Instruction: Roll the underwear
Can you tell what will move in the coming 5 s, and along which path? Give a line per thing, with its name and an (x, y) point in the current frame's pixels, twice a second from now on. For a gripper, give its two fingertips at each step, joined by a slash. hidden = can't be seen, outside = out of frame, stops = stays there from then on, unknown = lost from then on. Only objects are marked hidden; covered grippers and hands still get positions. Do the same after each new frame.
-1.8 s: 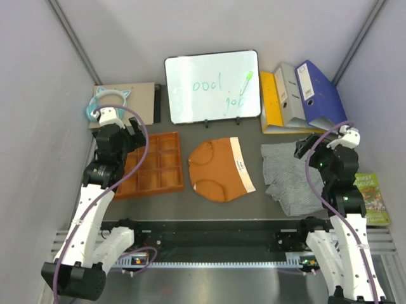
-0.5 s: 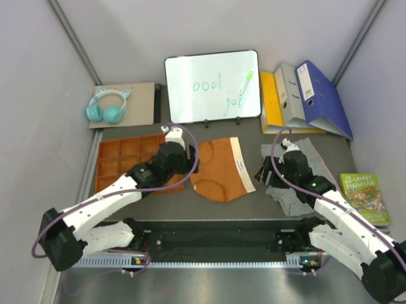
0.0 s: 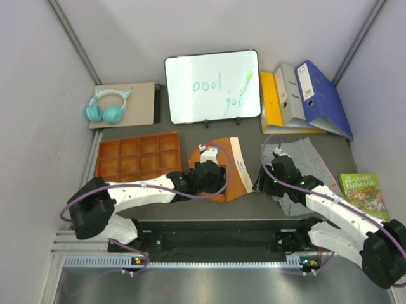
orange underwear with cream waistband: (220, 170) (220, 170) (220, 170) (220, 170) (220, 170) (221, 170) (225, 177) (226, 178) (223, 174) (221, 169) (220, 166)
robot's left gripper: (211, 182)/(226, 184) (224, 187)/(235, 189) (228, 192)/(239, 195) (228, 196)/(236, 200) (231, 197)/(233, 198) (233, 198)/(233, 198) (246, 207)/(246, 207) (237, 189)/(237, 189) (228, 175)/(228, 175) (220, 160)/(220, 160) (214, 154)/(214, 154)
robot's right gripper: (254, 188)/(265, 190) (251, 190)/(261, 192) (251, 189)/(256, 190) (252, 190)/(254, 191) (252, 191)/(253, 191) (254, 190)/(254, 190) (260, 184)/(260, 184) (257, 173)/(257, 173) (247, 158)/(247, 158) (237, 142)/(237, 142) (232, 137)/(232, 137)

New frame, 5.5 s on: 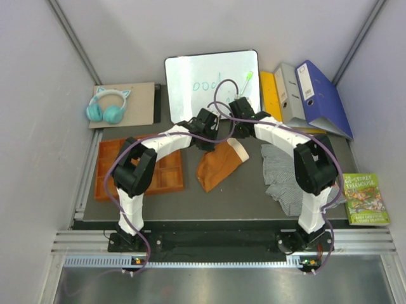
orange underwear with cream waistband: (220, 164) (220, 163) (220, 163) (219, 163) (220, 162) (222, 162) (222, 161) (222, 161) (223, 164) (225, 170) (226, 174)
robot's left gripper: (213, 150)/(213, 150) (211, 149)/(211, 149) (204, 146)/(212, 148) (203, 148)/(213, 149) (208, 151)/(214, 152) (215, 149)/(221, 149) (212, 138)/(222, 139) (206, 172)/(215, 171) (203, 171)/(212, 169) (204, 166)/(212, 165) (207, 156)/(217, 157)
robot's right gripper: (233, 136)/(233, 136) (233, 136)/(233, 136) (231, 129)/(242, 130) (238, 149)/(250, 150) (245, 155)/(246, 155) (245, 167)/(250, 167) (241, 150)/(253, 152) (239, 154)/(250, 155) (245, 160)/(247, 160) (244, 175)/(244, 175) (246, 171)/(259, 173)

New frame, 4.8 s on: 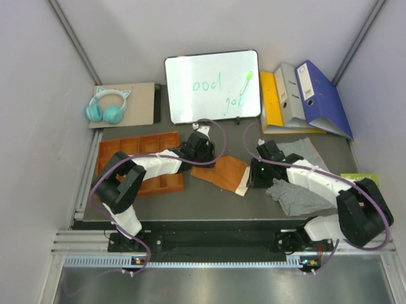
robot's left gripper: (205, 161)/(214, 162) (205, 158)/(216, 157) (201, 171)/(210, 170) (200, 172)/(208, 171) (204, 165)/(213, 165) (214, 150)/(222, 152) (215, 147)/(224, 149) (211, 167)/(220, 168) (213, 185)/(220, 185) (212, 185)/(220, 184) (211, 187)/(217, 186)
robot's right gripper: (247, 185)/(253, 186) (245, 165)/(257, 166) (243, 166)/(256, 165) (248, 170)/(256, 169) (252, 173)/(253, 173) (249, 186)/(253, 187) (245, 186)/(257, 189) (248, 188)/(256, 189) (247, 188)/(253, 189) (245, 189)/(249, 189) (243, 187)/(248, 187)

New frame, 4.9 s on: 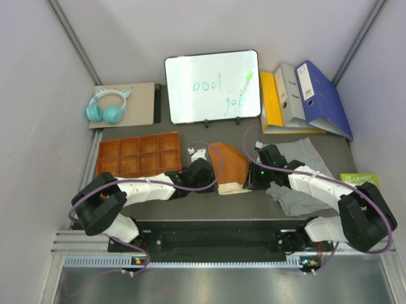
robot's left gripper: (211, 187)/(217, 186) (211, 187)/(217, 186) (211, 187)/(218, 186) (212, 187)/(218, 187) (214, 187)/(220, 186) (214, 186)/(221, 184) (217, 187)/(224, 185) (223, 188)/(224, 188) (223, 189)/(224, 189) (223, 189)/(223, 189) (227, 176)/(230, 175)
robot's right gripper: (244, 187)/(248, 188) (244, 188)/(249, 189) (246, 189)/(247, 189) (249, 184)/(249, 184) (251, 186)/(251, 186) (251, 186)/(251, 186) (251, 186)/(251, 186) (250, 187)/(254, 188) (247, 188)/(257, 189) (251, 187)/(251, 187) (250, 187)/(250, 187)

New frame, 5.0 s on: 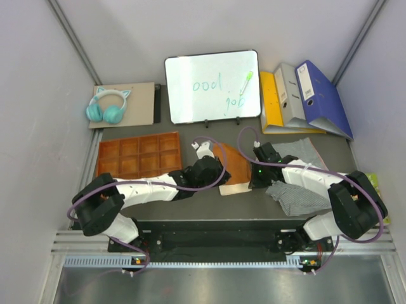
robot's left gripper: (227, 176)/(230, 175) (229, 187)/(229, 187) (228, 187)/(228, 187) (227, 187)/(227, 187) (234, 187)/(234, 187) (238, 188)/(238, 188) (237, 188)/(237, 188) (231, 189)/(232, 189) (204, 182)/(220, 179) (198, 187)/(211, 183) (206, 190)/(216, 187)
robot's right gripper: (250, 187)/(250, 187) (251, 187)/(251, 187) (244, 181)/(244, 181) (246, 182)/(246, 182) (250, 187)/(250, 187) (250, 187)/(250, 187) (239, 185)/(239, 185) (235, 188)/(235, 188) stops

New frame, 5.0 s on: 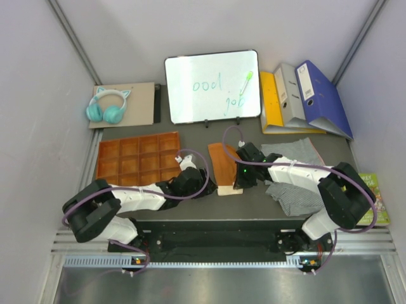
robot's left gripper: (207, 190)/(217, 186) (216, 186)/(221, 184) (218, 186)/(219, 185) (219, 186)/(219, 186) (219, 186)/(219, 186) (208, 185)/(215, 183) (212, 184)/(219, 181) (218, 183)/(218, 183) stops
robot's right gripper: (235, 188)/(235, 188) (235, 188)/(235, 188) (235, 188)/(235, 188) (223, 186)/(223, 186) (221, 191)/(221, 191) (220, 191)/(220, 191) (220, 191)/(220, 191) (218, 191)/(225, 191) (232, 182)/(243, 182) (229, 189)/(237, 189) (231, 191)/(231, 191)

